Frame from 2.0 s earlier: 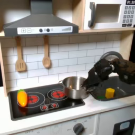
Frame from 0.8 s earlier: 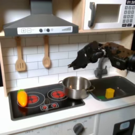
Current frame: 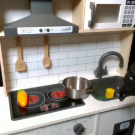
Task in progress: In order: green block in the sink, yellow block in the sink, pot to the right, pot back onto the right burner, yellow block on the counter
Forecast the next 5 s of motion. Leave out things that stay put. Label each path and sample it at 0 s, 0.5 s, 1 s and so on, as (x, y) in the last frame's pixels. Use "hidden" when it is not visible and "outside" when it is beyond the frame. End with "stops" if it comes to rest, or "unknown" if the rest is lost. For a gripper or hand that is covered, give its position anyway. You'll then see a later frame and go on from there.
gripper: (126, 95) (117, 98) (117, 98) (117, 100) (110, 101) (93, 95) (79, 85) (70, 76) (62, 64) (58, 55) (54, 48)

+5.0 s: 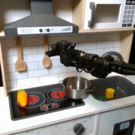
gripper: (54, 48) (51, 44) (54, 41) (52, 36) (49, 34) (49, 36) (63, 41) (71, 59) (85, 74) (101, 87) (112, 97)

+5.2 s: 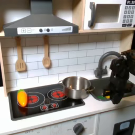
steel pot: (76, 88) (76, 88) (76, 88) (76, 88) (76, 88) (76, 88) (76, 88) (76, 88) (76, 88) (76, 88) (70, 90)
gripper: (115, 99) (115, 100) (115, 100) (112, 99) (102, 92) (90, 86) (84, 81) (78, 84) (77, 87) (73, 85) (65, 85)

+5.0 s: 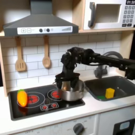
steel pot: (70, 90) (65, 91) (63, 92) stops
gripper: (65, 85) (59, 87) (58, 87) (66, 80) (77, 78) (89, 77) (94, 78) (96, 78) (96, 78) (98, 78) (102, 79)

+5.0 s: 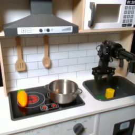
gripper: (102, 79) (106, 80) (108, 82) (111, 85) (111, 88) (111, 88) (111, 89) (113, 90) (113, 91) (113, 92) (113, 93)

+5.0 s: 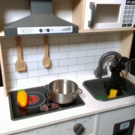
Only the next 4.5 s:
yellow block: (112, 94) (111, 90) (109, 86) (101, 84) (90, 86) (87, 87) (87, 89) (86, 92) stops
gripper: (113, 93) (112, 91) (109, 83) (101, 81) (90, 84) (86, 86) (86, 88) (86, 88) (86, 84) (90, 81)

